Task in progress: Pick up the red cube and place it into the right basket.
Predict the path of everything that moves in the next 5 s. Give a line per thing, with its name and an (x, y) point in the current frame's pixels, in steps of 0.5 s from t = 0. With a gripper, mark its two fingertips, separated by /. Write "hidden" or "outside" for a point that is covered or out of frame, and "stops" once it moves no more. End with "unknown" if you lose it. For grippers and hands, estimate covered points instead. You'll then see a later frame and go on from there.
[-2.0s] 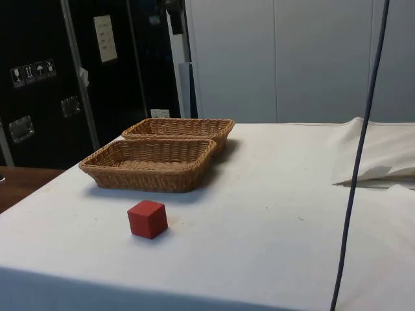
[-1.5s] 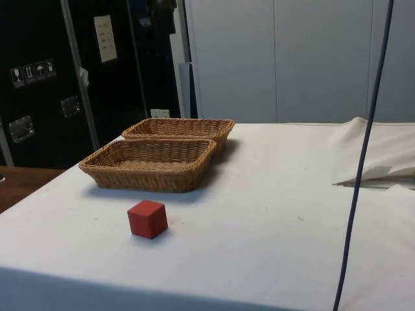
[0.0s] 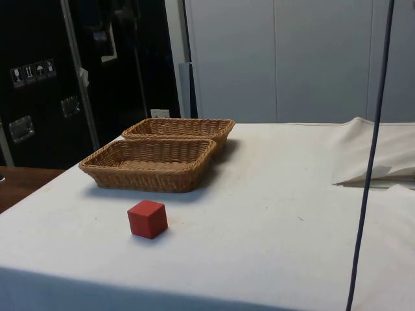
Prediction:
black two-finger gripper: (102, 55)/(131, 45) (95, 69)/(124, 57) (95, 82)/(123, 68) (95, 98)/(124, 84) (96, 114)/(125, 99) (97, 132)/(126, 116) (100, 156)/(131, 138) (105, 182)/(139, 162) (115, 199)/(149, 178) (125, 204)/(159, 184) (127, 216)/(161, 195)

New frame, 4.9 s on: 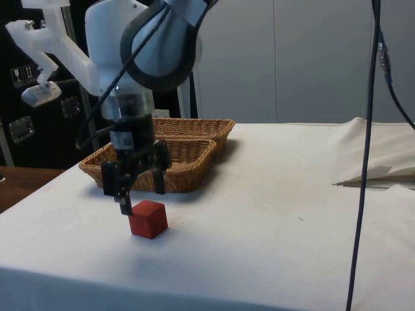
red cube: (148, 219) (148, 219) (146, 220) (143, 211) (138, 194) (135, 175) (136, 163) (141, 154) (147, 145) (154, 137) (160, 132)
black two-finger gripper: (126, 214)/(160, 192) (128, 227)/(163, 206) (134, 227)/(158, 210) (134, 218)/(153, 202) (130, 200)/(148, 185) (127, 181)/(143, 167) (130, 167)/(144, 155) (137, 158)/(148, 146) (143, 149)/(153, 138) (150, 141)/(159, 130) (157, 135)/(165, 125)

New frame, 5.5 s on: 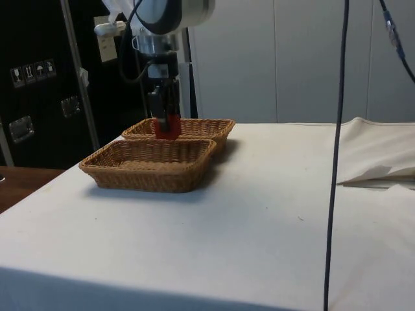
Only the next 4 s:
red cube: (167, 127) (171, 121) (178, 117) (181, 123) (181, 128) (181, 132) stops
black two-finger gripper: (165, 130)/(171, 121) (169, 124)/(175, 115) (176, 120)/(182, 111) (179, 126)/(184, 117) (178, 132)/(184, 122) (176, 133)/(185, 123) (174, 132)/(185, 121) (170, 120)/(181, 109) (161, 106)/(173, 96)

